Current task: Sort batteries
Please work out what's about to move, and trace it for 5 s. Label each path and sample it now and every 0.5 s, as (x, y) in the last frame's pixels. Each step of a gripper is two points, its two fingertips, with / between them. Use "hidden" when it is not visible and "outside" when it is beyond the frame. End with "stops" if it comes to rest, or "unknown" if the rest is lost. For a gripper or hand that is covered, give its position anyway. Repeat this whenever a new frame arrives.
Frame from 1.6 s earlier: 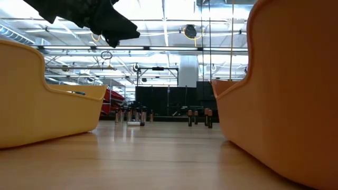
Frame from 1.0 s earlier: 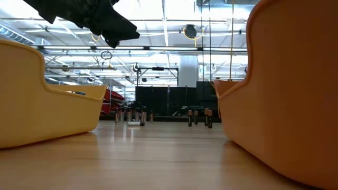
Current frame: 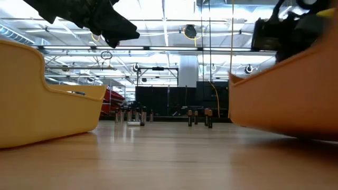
orange plastic bin: (300, 94) (296, 97) (292, 100) (288, 102) stops
robot's left gripper: (139, 35)/(136, 28) (138, 37)/(135, 31) (139, 35)/(136, 29) (138, 36)/(135, 31) (136, 42)/(132, 37) (135, 44)/(131, 39) (135, 44)/(131, 39) (133, 47)/(129, 42) (131, 50)/(128, 44) (126, 58)/(121, 53) (127, 51)/(125, 46)
robot's right gripper: (267, 120)/(266, 120) (256, 106)/(255, 108) (210, 78)/(212, 79) (200, 101)/(204, 100) (201, 119)/(204, 118) (205, 125)/(207, 124) (218, 114)/(219, 113) (232, 67)/(232, 68) (252, 93)/(252, 94) (255, 100)/(255, 102) (228, 52)/(232, 56)

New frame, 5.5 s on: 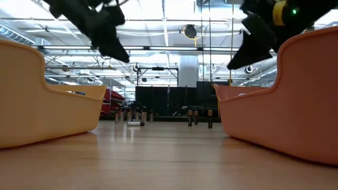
silver and black battery: (121, 116) (121, 116) (121, 116) (121, 116) (121, 116) (121, 116) (121, 116) (121, 116) (121, 116) (116, 85) (76, 71)
robot's left gripper: (129, 63)/(128, 60) (126, 96)/(129, 95) (120, 107)/(123, 107) (118, 110)/(122, 110) (122, 108)/(126, 108) (122, 108)/(126, 108) (122, 112)/(125, 112) (123, 113)/(126, 114) (123, 114)/(124, 114) (117, 83)/(118, 83) (65, 70)/(61, 67)
robot's right gripper: (228, 75)/(233, 74) (232, 64)/(237, 66) (233, 57)/(238, 59) (233, 57)/(238, 59) (233, 57)/(238, 59) (233, 57)/(238, 59) (233, 57)/(238, 59) (234, 57)/(238, 59) (233, 57)/(238, 59) (233, 58)/(237, 59) (221, 51)/(225, 53)

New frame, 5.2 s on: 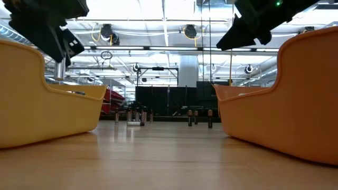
silver and black battery: (117, 117) (117, 117) (117, 117) (117, 117) (117, 117) (117, 117) (117, 117) (118, 117) (119, 115) (119, 106) (113, 83)
robot's left gripper: (66, 65)/(62, 62) (58, 116)/(51, 115) (69, 99)/(55, 96) (110, 81)/(105, 80) (119, 90)/(119, 90) (113, 107)/(113, 107) (115, 118)/(116, 119) (117, 119)/(119, 122) (122, 118)/(123, 119) (125, 107)/(125, 107) (117, 86)/(117, 86)
robot's right gripper: (217, 52)/(221, 53) (215, 52)/(219, 53) (215, 52)/(219, 54) (212, 58)/(216, 60) stops

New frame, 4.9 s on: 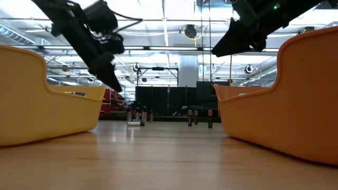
silver and black battery: (116, 88) (104, 63) (87, 37) hidden hidden hidden hidden hidden hidden hidden hidden
robot's left gripper: (120, 91)/(120, 91) (110, 62)/(110, 61) (95, 40)/(95, 38) (53, 48)/(49, 45) (27, 85)/(21, 83) (25, 89)/(16, 87) (23, 92)/(14, 89) (30, 97)/(16, 94) (67, 60)/(55, 53) (126, 39)/(124, 38) (133, 51)/(131, 51)
robot's right gripper: (212, 59)/(216, 60) (212, 59)/(215, 61) (212, 59)/(215, 61) (211, 59)/(215, 61) (211, 59)/(215, 61) (211, 59)/(215, 61) (211, 59)/(215, 61) (211, 59)/(215, 61) (211, 59)/(215, 62) (205, 84)/(209, 85) (201, 101)/(205, 102)

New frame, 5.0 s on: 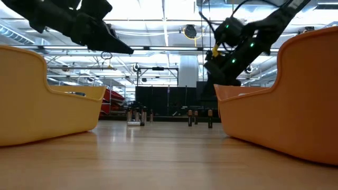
black and copper battery: (196, 118) (196, 118) (196, 118) (211, 96) (226, 74) (238, 56) hidden hidden hidden hidden hidden
robot's left gripper: (133, 51)/(131, 51) (133, 59)/(130, 58) (132, 59)/(130, 58) (132, 59)/(130, 58) (129, 65)/(127, 64) (130, 64)/(127, 63) (130, 64)/(127, 62) (130, 64)/(127, 62) (131, 62)/(128, 60) (131, 64)/(131, 63) (130, 67)/(129, 64)
robot's right gripper: (201, 101)/(205, 102) (188, 111)/(192, 110) (192, 122)/(196, 121) (193, 121)/(194, 121) (200, 83)/(200, 84) (242, 74)/(242, 74) (263, 113)/(263, 114) (263, 112)/(263, 114) (235, 61)/(236, 64) (204, 74)/(205, 74) (195, 73)/(196, 74)

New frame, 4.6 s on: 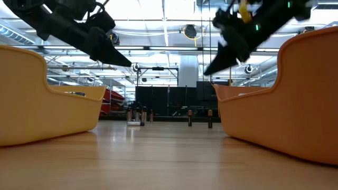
robot's left gripper: (131, 65)/(131, 64) (127, 71)/(127, 68) (130, 69)/(131, 67) (137, 45)/(135, 43) (140, 45)/(140, 42) (135, 66)/(136, 64) (130, 72)/(131, 69) (132, 69)/(132, 66) (133, 64)/(134, 60) (142, 69)/(143, 66) (152, 50)/(152, 47)
robot's right gripper: (204, 81)/(206, 81) (197, 75)/(199, 76) (201, 71)/(201, 72) (204, 66)/(205, 66) (202, 64)/(204, 65) (206, 62)/(209, 63) (210, 68)/(213, 70) (207, 66)/(210, 67) (211, 83)/(213, 84) stops

